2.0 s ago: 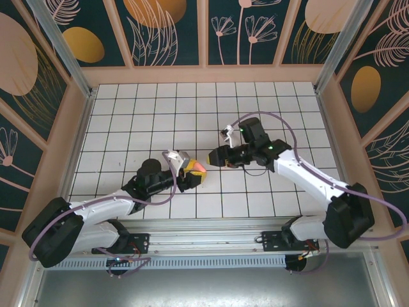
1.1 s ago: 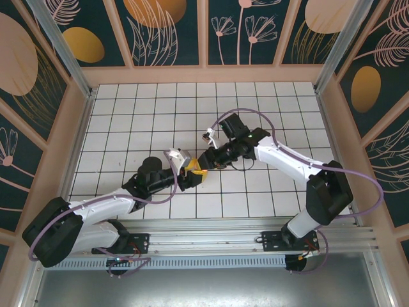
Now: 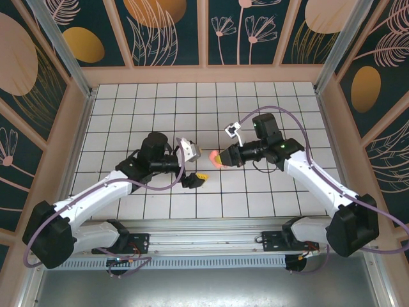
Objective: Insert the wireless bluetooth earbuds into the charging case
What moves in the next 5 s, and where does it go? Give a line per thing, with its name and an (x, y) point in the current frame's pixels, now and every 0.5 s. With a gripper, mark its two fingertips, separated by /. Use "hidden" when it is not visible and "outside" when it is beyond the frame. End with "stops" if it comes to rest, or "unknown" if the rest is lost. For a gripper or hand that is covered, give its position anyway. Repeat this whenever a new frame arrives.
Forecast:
pink charging case: (217, 159) (216, 163) (214, 166) (213, 169) stops
robot's left gripper: (201, 153)/(208, 176) (205, 156)/(207, 176) (207, 166)/(205, 182) (208, 169)/(206, 180) (208, 170)/(208, 176) stops
robot's right gripper: (216, 159)/(217, 157) (220, 163)/(221, 159) (217, 172)/(217, 168) (214, 175)/(213, 170) (213, 175)/(212, 171) (218, 179)/(218, 168) (219, 178)/(221, 165) (218, 174)/(218, 169) stops

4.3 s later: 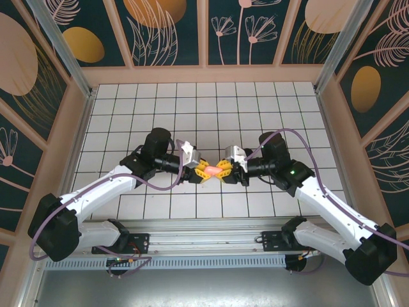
pink charging case: (213, 171) (213, 171) (214, 170) (214, 169) (212, 168) (202, 159) (194, 153) (192, 151) stops
robot's left gripper: (211, 172)/(211, 176) (211, 169)/(210, 177) (211, 170)/(210, 174) (210, 170)/(210, 174) (208, 173)/(208, 177) (199, 164)/(200, 166) (193, 155)/(195, 156) (191, 155)/(192, 156) stops
robot's right gripper: (216, 175)/(216, 170) (216, 174)/(216, 170) (216, 175)/(217, 167) (219, 168)/(220, 160) (221, 162)/(224, 152) (226, 154)/(234, 148) (222, 157)/(231, 156) (219, 157)/(227, 157) (220, 161)/(228, 160) (221, 168)/(229, 167) (224, 160)/(232, 158)

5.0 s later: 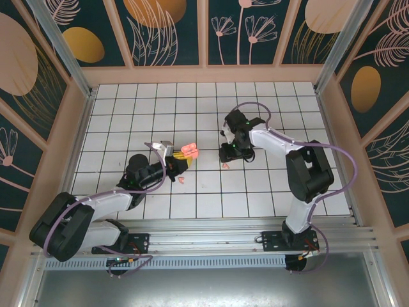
pink charging case: (190, 152) (190, 152) (190, 151) (190, 151) (190, 151) (189, 151) (189, 151) (188, 150) (187, 149) (189, 146) (191, 141)
robot's left gripper: (189, 156)/(190, 157) (189, 156)/(190, 158) (189, 155)/(190, 157) (189, 155)/(190, 157) (189, 155)/(190, 157) (188, 155)/(190, 157) (188, 155)/(190, 157) (188, 154)/(189, 156) (186, 153)/(188, 155) (188, 150)/(190, 151) (191, 145)/(193, 147)
robot's right gripper: (224, 160)/(232, 158) (220, 164)/(228, 160) (221, 166)/(228, 162) (222, 166)/(228, 162) (222, 166)/(228, 162) (223, 167)/(229, 163) (225, 167)/(229, 164) (218, 155)/(222, 153) (212, 141)/(216, 140) (208, 131)/(212, 131) (204, 128)/(208, 127)

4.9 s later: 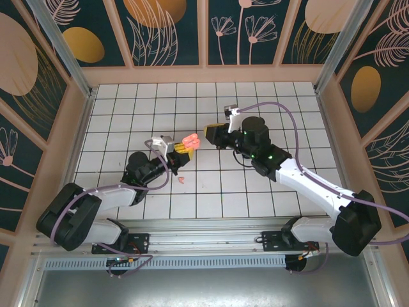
pink charging case: (191, 142) (192, 139) (193, 137) (193, 136) (193, 136) (180, 135) (158, 134) (148, 136) (145, 138) stops
pink earbud: hidden hidden hidden hidden (195, 138) (182, 136) (161, 134) (151, 134) (148, 136) stops
robot's left gripper: (190, 147)/(192, 149) (193, 143)/(194, 145) (193, 142)/(195, 144) (193, 141)/(194, 144) (193, 140)/(195, 142) (191, 138)/(193, 140) (161, 136)/(163, 137) (147, 141)/(149, 140) stops
robot's right gripper: (205, 128)/(209, 127) (199, 131)/(202, 129) (198, 133)/(201, 131) (197, 134)/(202, 132) (195, 136)/(203, 131) (203, 128)/(211, 125) (199, 149)/(208, 149) (180, 165)/(190, 165) (173, 175)/(182, 174) (177, 177)/(186, 176) (178, 178)/(184, 177)

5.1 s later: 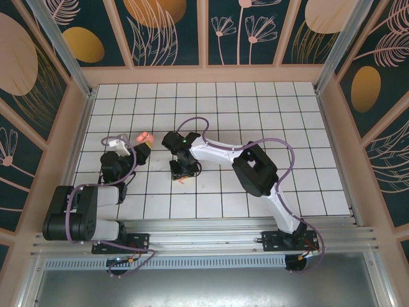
pink charging case: (145, 139) (146, 139) (148, 136) (169, 134) (181, 134) stops
pink earbud: (148, 137) (149, 137) (151, 134) (173, 133) hidden hidden hidden hidden hidden hidden hidden
robot's left gripper: (146, 143)/(148, 143) (147, 143)/(148, 143) (149, 141)/(151, 141) (170, 139)/(171, 140) (183, 140)/(184, 142) (183, 139)/(184, 141) (181, 136)/(182, 138) (181, 135)/(182, 137) (180, 135)/(182, 138) (181, 137)/(183, 139) (181, 139)/(183, 141)
robot's right gripper: (178, 178)/(184, 177) (180, 179)/(186, 178) (183, 175)/(188, 174) (190, 129)/(195, 129) (178, 127)/(182, 125) (175, 130)/(179, 128) (176, 131)/(180, 129) (176, 131)/(180, 129) (175, 132)/(179, 130) (178, 135)/(182, 133) (177, 138)/(183, 134)

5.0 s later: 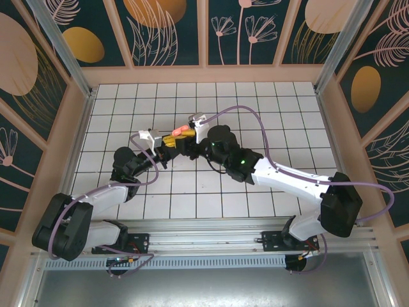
pink charging case: (181, 134) (180, 134) (181, 136) (182, 138) (184, 141) (190, 139) (206, 143) (227, 154) (231, 159) stops
robot's left gripper: (181, 139)/(183, 141) (181, 139)/(182, 141) (183, 141)/(184, 144) (184, 142)/(185, 145) (185, 143)/(186, 146) (187, 140)/(188, 142) (206, 146)/(207, 146) (229, 155)/(231, 154) (231, 160)/(234, 159) (227, 162)/(234, 160) (217, 154)/(231, 153)
robot's right gripper: (177, 138)/(183, 134) (178, 135)/(186, 129) (188, 127)/(196, 121) (184, 131)/(191, 126) (185, 135)/(190, 130) (209, 123)/(216, 123) (240, 137)/(249, 142) (247, 143)/(255, 148) (253, 147)/(261, 152) (256, 150)/(264, 155) (258, 151)/(266, 157)

